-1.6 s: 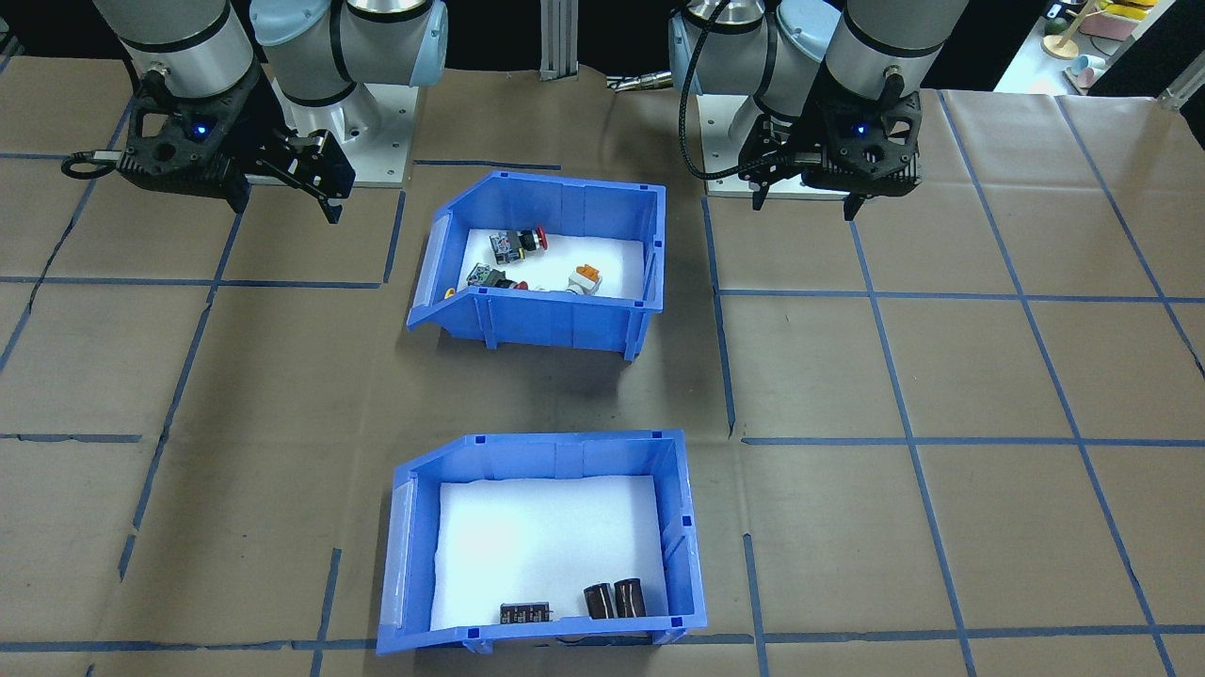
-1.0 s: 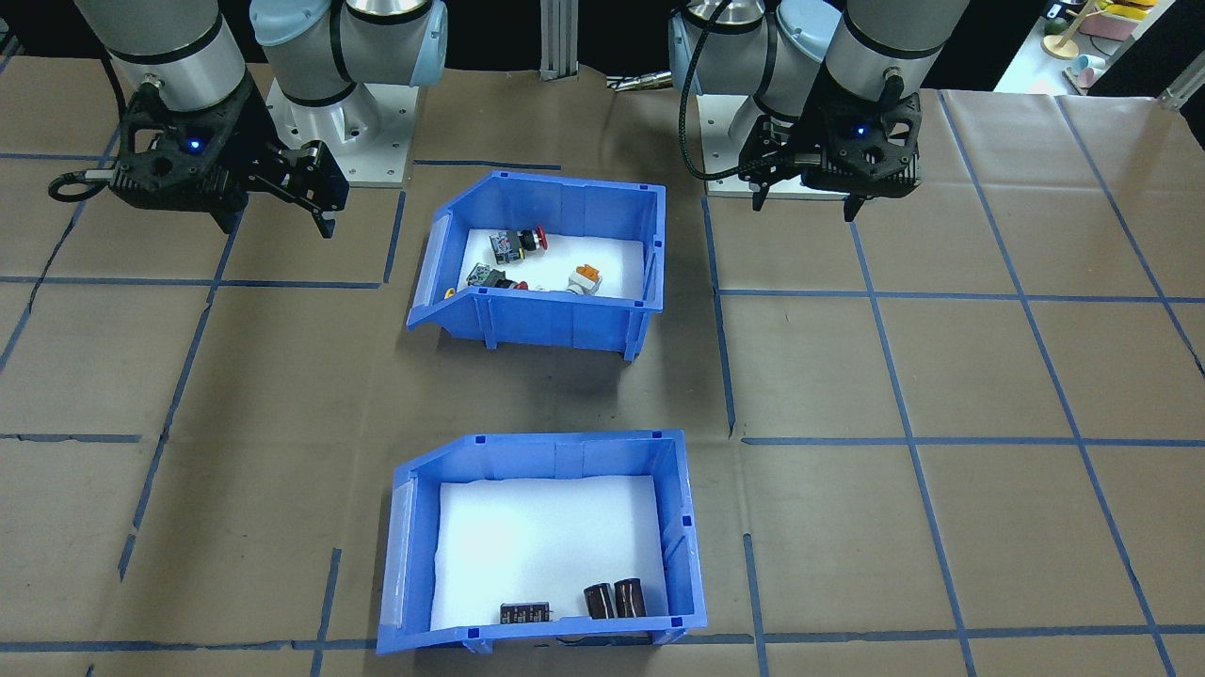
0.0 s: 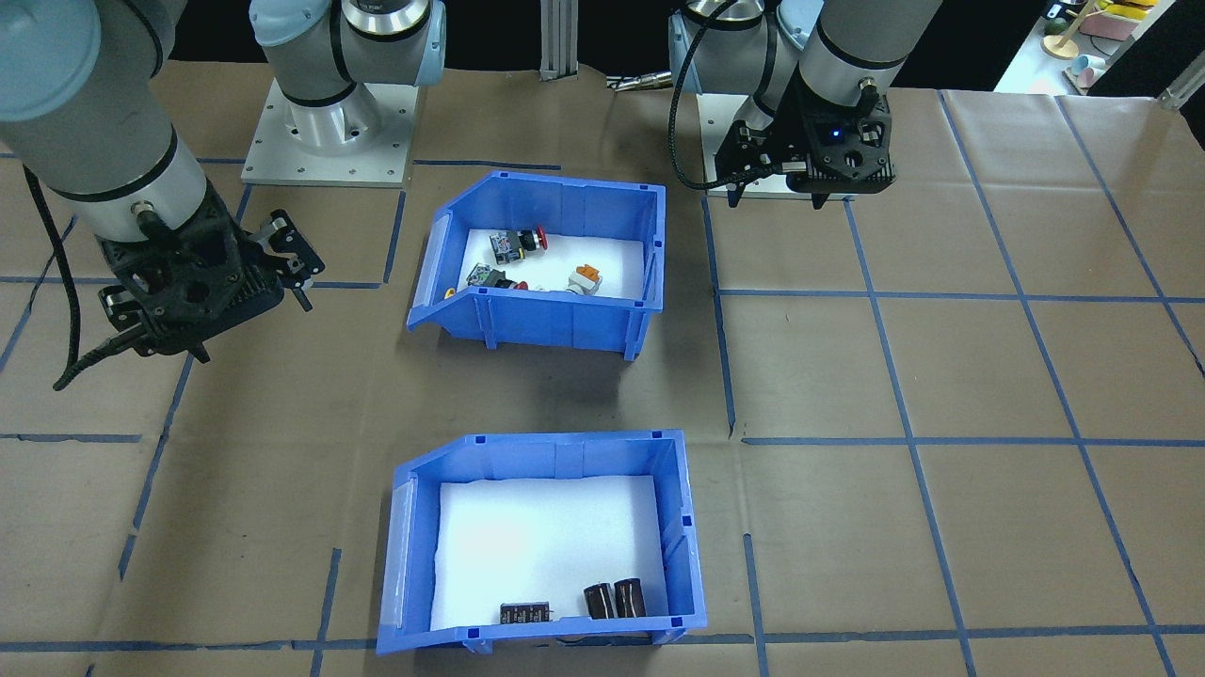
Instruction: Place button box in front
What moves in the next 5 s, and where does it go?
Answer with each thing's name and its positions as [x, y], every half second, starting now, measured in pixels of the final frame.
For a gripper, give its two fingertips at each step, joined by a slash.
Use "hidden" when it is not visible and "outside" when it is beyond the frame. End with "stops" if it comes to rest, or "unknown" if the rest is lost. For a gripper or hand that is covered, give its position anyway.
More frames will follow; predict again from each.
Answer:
blue bin with push buttons: [544, 263] [544, 263] [544, 263] [544, 263] [544, 263] [544, 263] [544, 263] [544, 263] [544, 263] [548, 269] [571, 312]
blue bin with black capacitors: [542, 540] [542, 540] [542, 540] [542, 540] [542, 540] [542, 541] [542, 543] [542, 545] [469, 560] [380, 572] [273, 551]
robot's left gripper: [814, 204]/[736, 202] [755, 173]/[699, 199] [685, 134]/[658, 176] [645, 106]/[637, 153] [628, 121]/[628, 166] [610, 136]/[605, 181] [600, 152]/[593, 198] [591, 165]/[583, 210] [582, 186]/[576, 216] [575, 213]/[575, 213] [596, 229]/[596, 229]
robot's right gripper: [303, 305]/[208, 351] [333, 353]/[253, 421] [436, 376]/[388, 459] [533, 353]/[514, 435] [566, 375]/[558, 453] [573, 407]/[566, 481] [574, 440]/[572, 468] [565, 459]/[564, 469] [540, 473]/[539, 484] [421, 481]/[418, 493] [261, 472]/[257, 485]

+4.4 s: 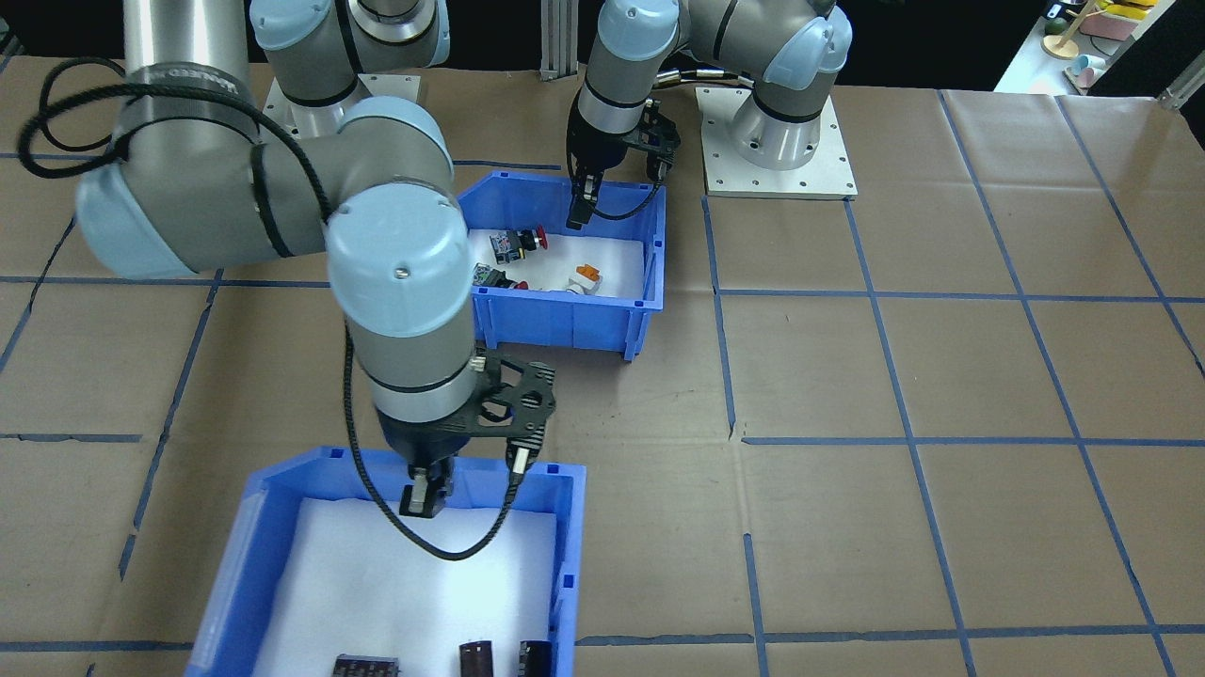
blue bin with push buttons: [544, 263] [568, 306] [592, 349] [608, 395] [579, 464] [550, 534] [548, 544] stops
blue bin with black capacitors: [395, 575] [288, 554] [181, 532] [90, 508] [98, 467] [106, 427] [112, 419] [121, 414] [151, 392] [180, 370] [220, 347]
robot's left gripper: [575, 212]/[575, 212] [592, 226]/[592, 226] [635, 269]/[635, 269] [631, 332]/[631, 332] [589, 419]/[589, 419] [569, 458]/[569, 459] [567, 427]/[574, 492] [573, 408]/[580, 476] [650, 293]/[625, 358] [789, 220]/[726, 252] [893, 187]/[808, 185]
robot's right gripper: [444, 482]/[441, 494] [282, 474]/[278, 487] [135, 448]/[132, 461] [68, 406]/[66, 418] [92, 350]/[89, 361] [119, 333]/[115, 344] [135, 333]/[131, 343] [135, 329]/[131, 339] [142, 326]/[139, 336] [187, 296]/[183, 306] [258, 269]/[254, 278]

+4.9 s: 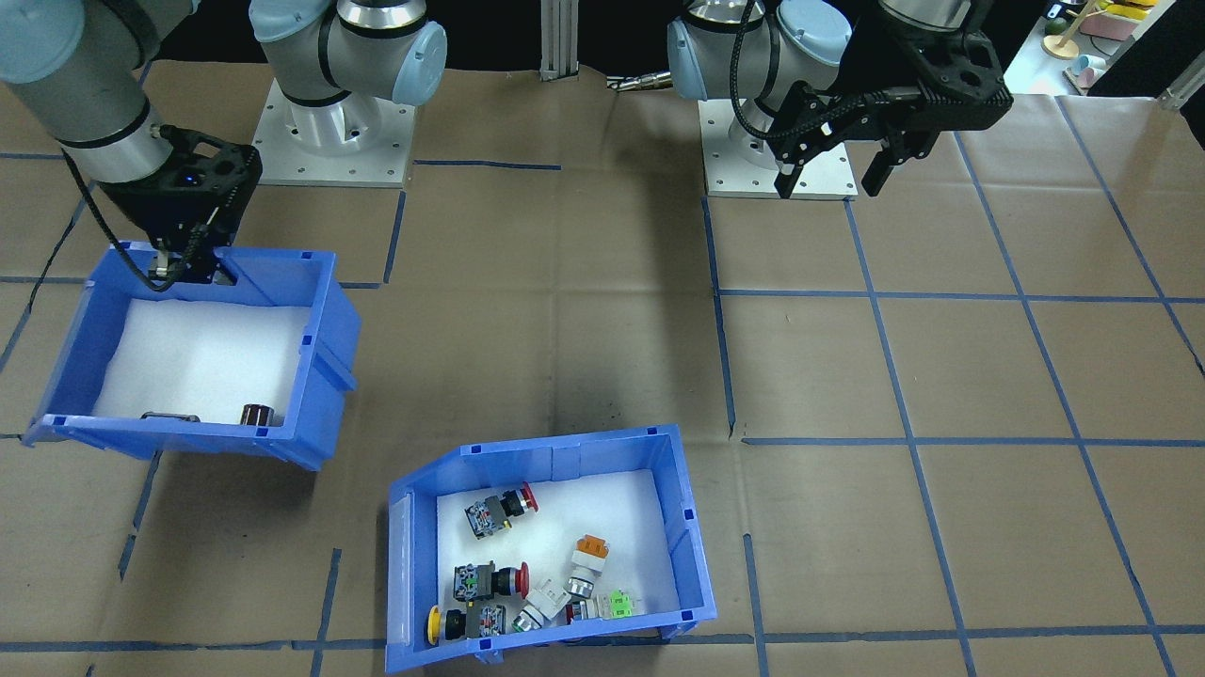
blue bin with black capacitors: [201, 354] [267, 331] [333, 308] [396, 295] [454, 294] [477, 296] [486, 299] [496, 302] stops
robot's left gripper: [866, 193]/[785, 196] [936, 184]/[847, 186] [931, 198]/[843, 199] [895, 223]/[806, 217] [870, 224]/[781, 215] [857, 223]/[770, 215] [850, 224]/[765, 217] [849, 227]/[765, 220] stops
robot's right gripper: [234, 276]/[230, 285] [302, 254]/[298, 263] [358, 233]/[356, 241] [434, 223]/[431, 230] [488, 225]/[487, 232] [512, 210]/[507, 252] [513, 217]/[507, 264] [486, 179]/[474, 229] [413, 169]/[376, 219] [342, 195]/[258, 225] [316, 228]/[218, 230]

